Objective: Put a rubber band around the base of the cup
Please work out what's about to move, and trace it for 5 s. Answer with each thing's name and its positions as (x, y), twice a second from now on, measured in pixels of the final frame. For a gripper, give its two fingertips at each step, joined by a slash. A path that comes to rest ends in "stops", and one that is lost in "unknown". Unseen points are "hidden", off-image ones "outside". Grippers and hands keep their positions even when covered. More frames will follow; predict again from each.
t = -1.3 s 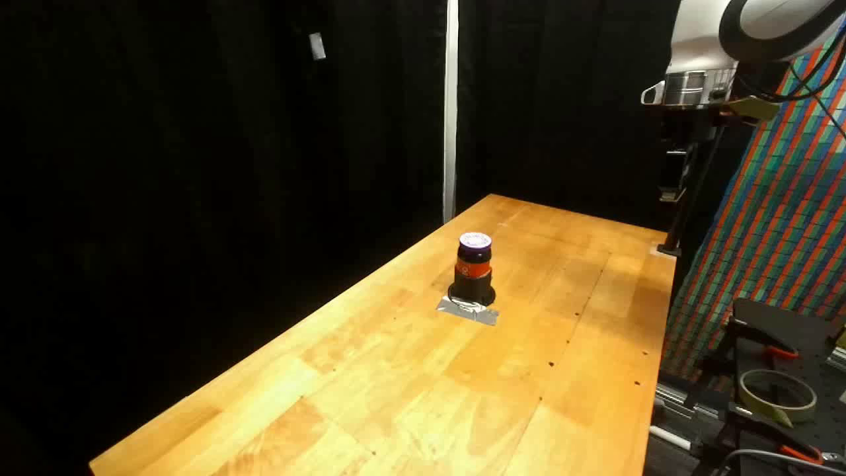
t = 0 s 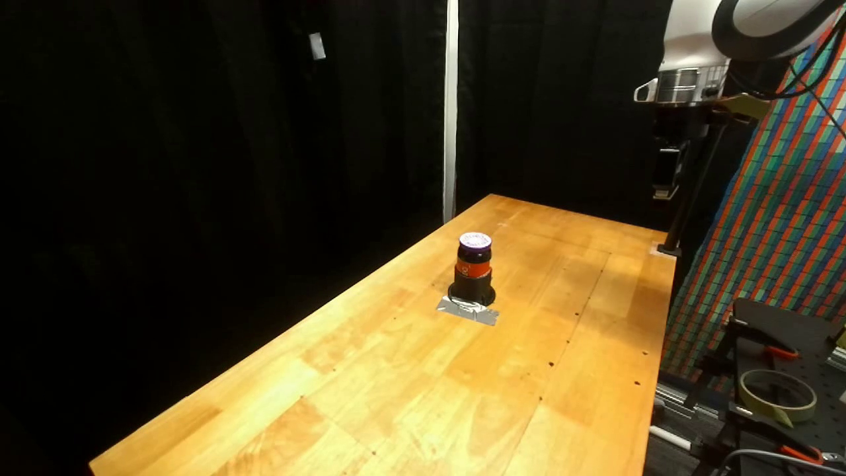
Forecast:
thin rubber band: (660, 197) (588, 206) (516, 214) (493, 226) (477, 238) (461, 250) (466, 251) (471, 252) (473, 254) (475, 256) (483, 258)
gripper: (668, 196)/(660, 209) (599, 193)/(591, 208) (527, 198)/(517, 214) (483, 212)/(470, 228) (469, 226)/(456, 243) (470, 239)/(457, 256) (484, 240)/(472, 257) (494, 244)/(484, 259) (503, 253)/(494, 269) (503, 257)/(493, 274) (508, 267)/(501, 278)

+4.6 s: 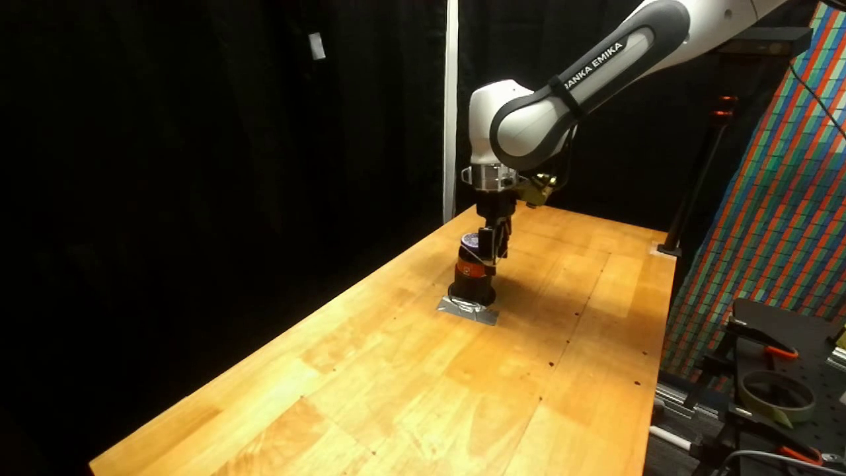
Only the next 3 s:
gripper: (503, 257)/(492, 274) (510, 271)/(505, 280) (513, 285)/(513, 285) (510, 284)/(510, 285) (506, 271)/(505, 271) (509, 263)/(509, 263) (510, 258)/(510, 258)

